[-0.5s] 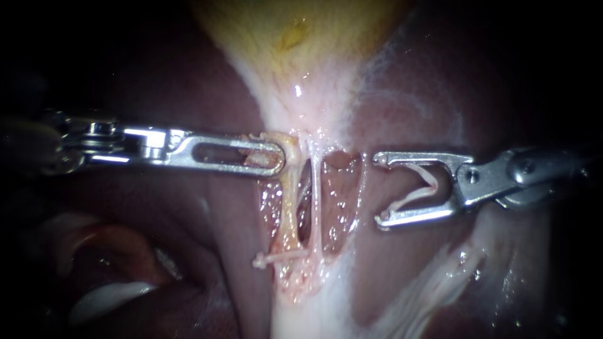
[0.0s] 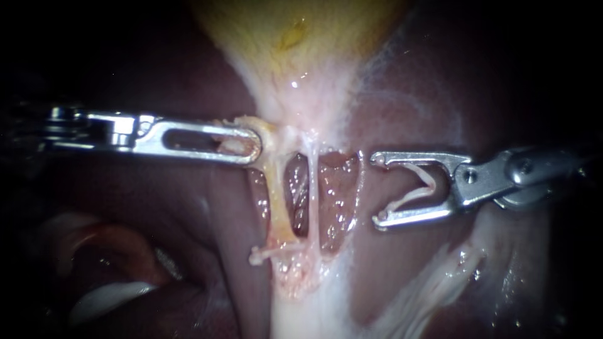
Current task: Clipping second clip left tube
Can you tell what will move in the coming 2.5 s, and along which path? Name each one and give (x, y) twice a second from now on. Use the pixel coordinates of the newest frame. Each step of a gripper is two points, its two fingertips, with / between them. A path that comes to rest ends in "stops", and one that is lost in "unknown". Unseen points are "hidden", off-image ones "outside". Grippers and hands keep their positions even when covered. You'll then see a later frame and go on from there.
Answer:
white surgical clip: (409, 190) (364, 204) (319, 218) (282, 234) (276, 235) (278, 231)
right gripper (clip applier): (372, 158)/(374, 222) (333, 174)/(331, 236) (295, 190)/(287, 250) (253, 210)/(251, 267) (246, 220)/(246, 256) (245, 224)/(244, 237)

